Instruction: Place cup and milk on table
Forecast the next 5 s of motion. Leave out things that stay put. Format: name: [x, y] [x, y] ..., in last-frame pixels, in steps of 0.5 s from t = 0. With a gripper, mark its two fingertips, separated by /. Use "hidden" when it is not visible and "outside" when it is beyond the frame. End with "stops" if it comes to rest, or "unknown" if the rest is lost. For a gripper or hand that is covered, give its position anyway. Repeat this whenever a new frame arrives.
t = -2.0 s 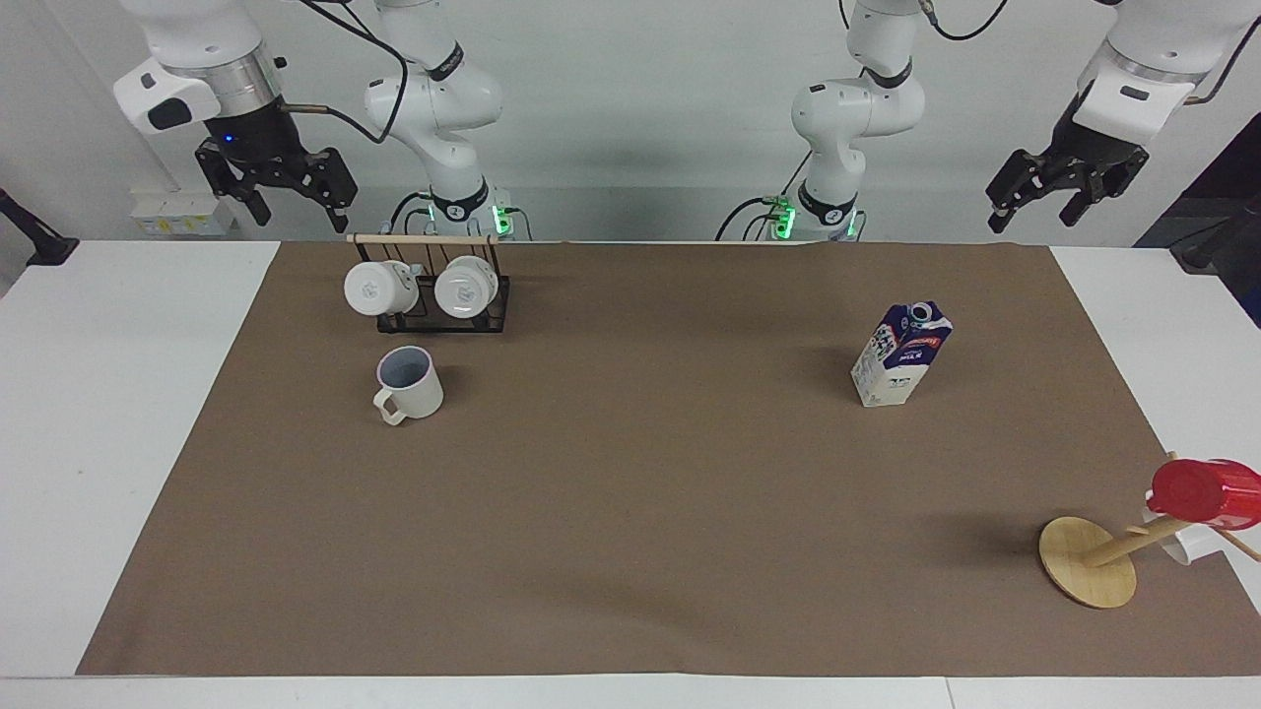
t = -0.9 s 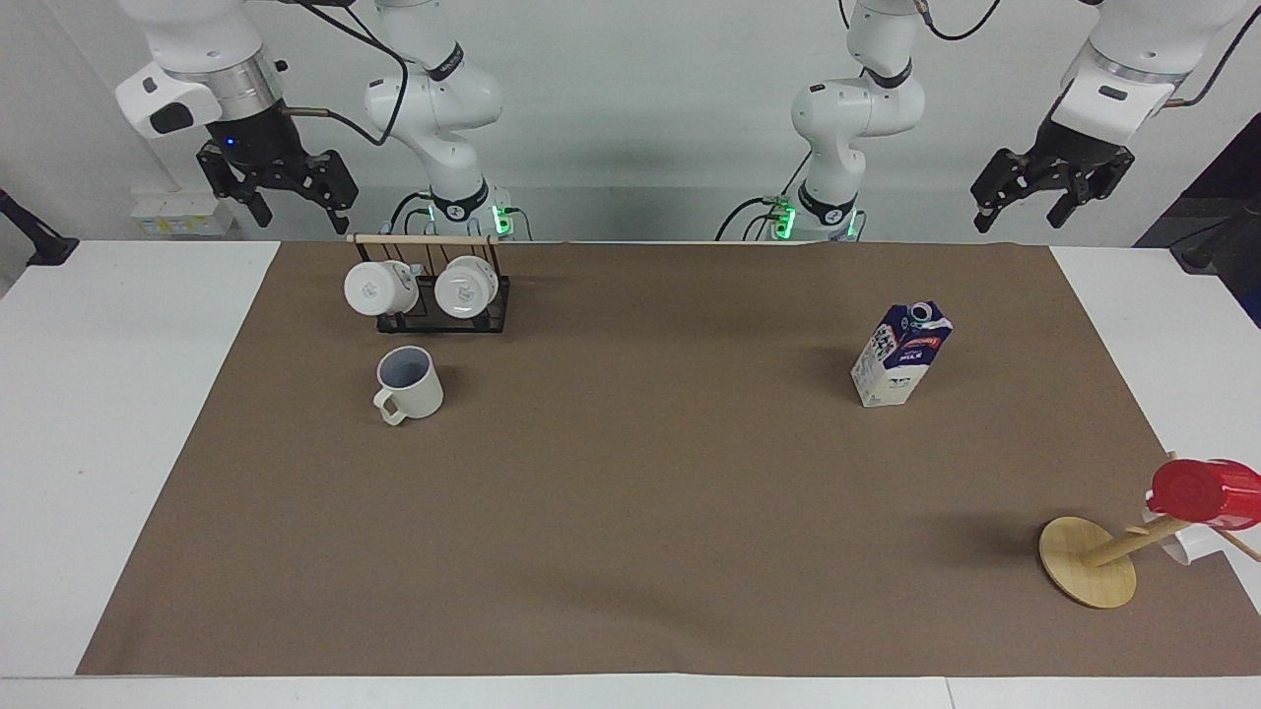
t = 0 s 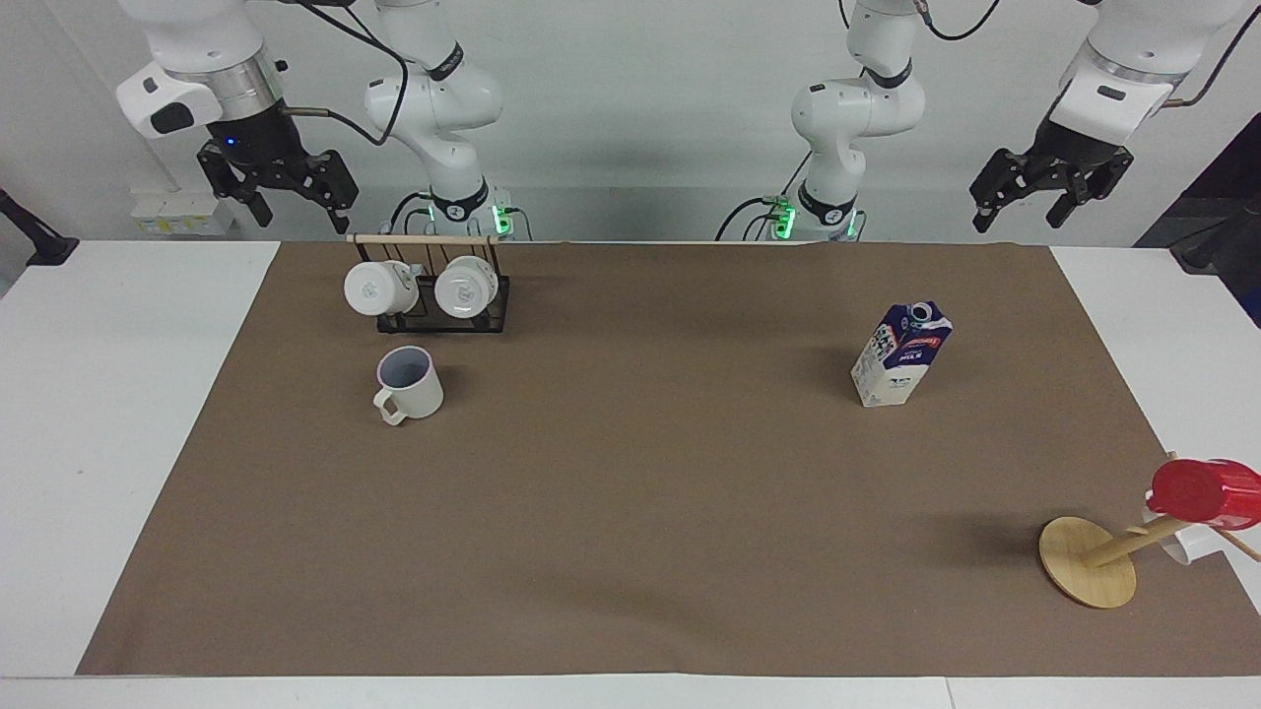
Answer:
robot's right gripper: [268, 221]/[340, 228] [268, 221]/[340, 228] [268, 221]/[340, 228] [270, 225]/[341, 232] [307, 295]/[373, 300] [379, 350]/[439, 349] [400, 375]/[456, 374] [404, 390]/[458, 389] [423, 395]/[442, 395] [435, 400]/[437, 400] [427, 379]/[430, 380]

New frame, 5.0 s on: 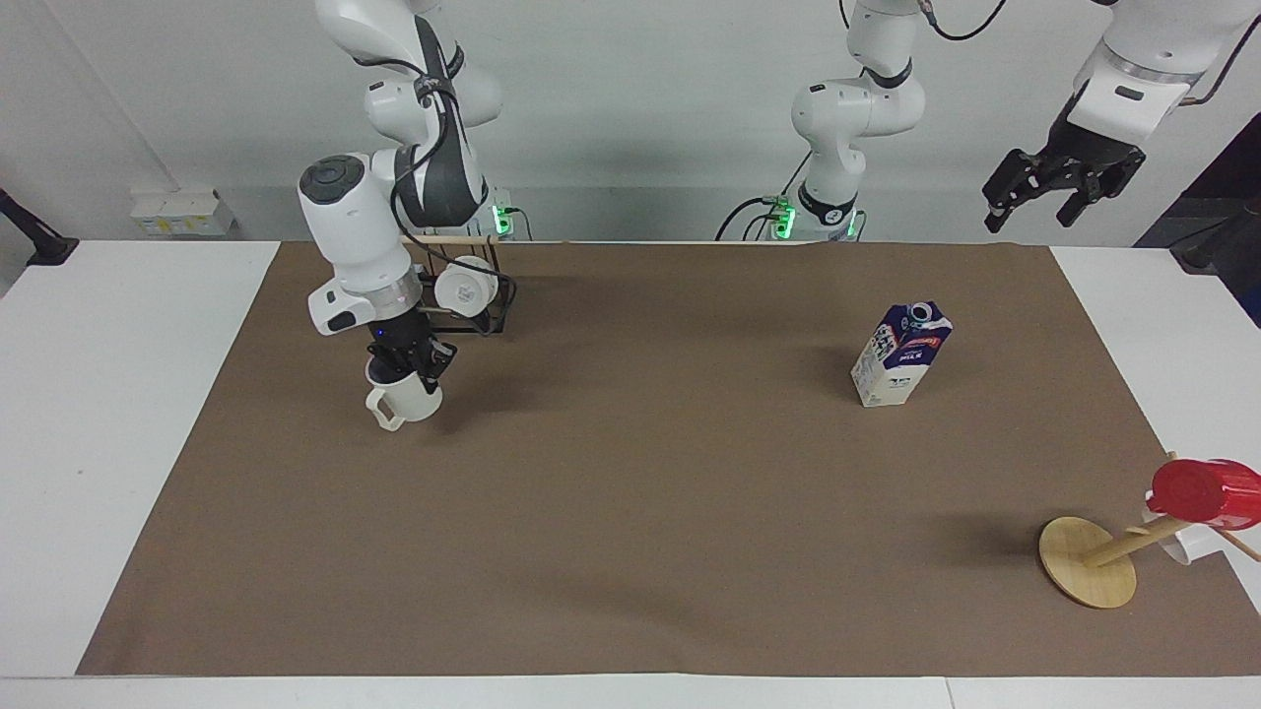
white mug: [404, 390] [465, 365] [544, 356] [605, 360] [622, 371] stops
blue and white milk carton: [900, 354] [900, 354] [900, 354] [900, 354] [900, 354] [900, 354] [900, 354] [900, 354] [900, 354] [896, 354] [803, 353]
robot's left gripper: [996, 227]/[1063, 221] [1003, 227]/[1069, 220] [989, 231]/[1055, 223] [968, 255]/[1030, 248] [930, 283]/[992, 279] [920, 304]/[980, 300] [897, 320]/[956, 320] [895, 333]/[953, 334] [901, 341]/[940, 341] [893, 337]/[922, 337] [798, 332]/[824, 331]
robot's right gripper: [427, 381]/[429, 381] [487, 363]/[490, 364] [577, 361]/[579, 362] [639, 367]/[641, 368] [648, 381]/[650, 381] [648, 386]/[650, 386] [645, 387]/[648, 388] [627, 380]/[666, 390] [559, 346]/[617, 353] [452, 328]/[515, 329] [345, 292]/[411, 295]

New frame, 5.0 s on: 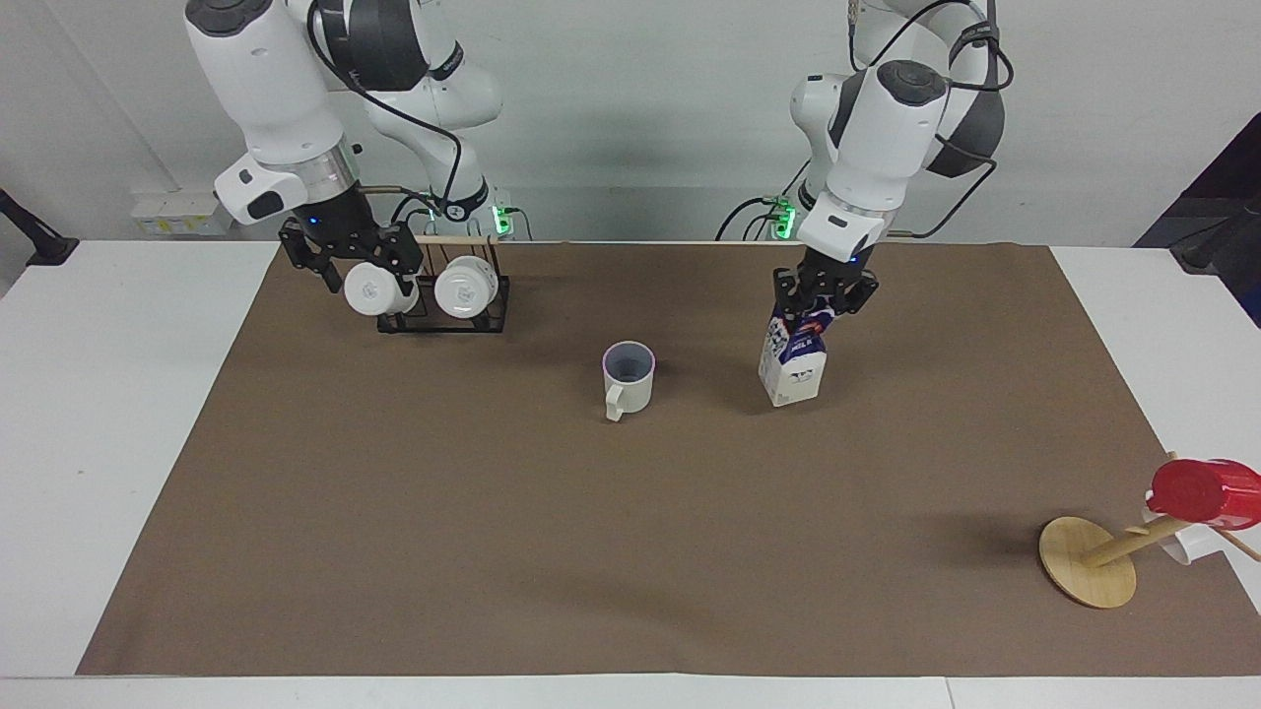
blue and white milk carton: [796, 353] [722, 372] [705, 366] stops
robot's left gripper: [792, 333]/[818, 332] [713, 356]/[739, 356] [698, 353]/[725, 354] [691, 349]/[725, 351] [697, 346]/[730, 348] [695, 345]/[738, 347] [701, 326]/[760, 326] [748, 278]/[808, 275] [859, 238]/[925, 238] [938, 213]/[1004, 211] [950, 206]/[1016, 205]
robot's right gripper: [340, 289]/[406, 293] [272, 246]/[342, 251] [234, 199]/[305, 205] [268, 212]/[338, 215] [276, 206]/[348, 208] stops

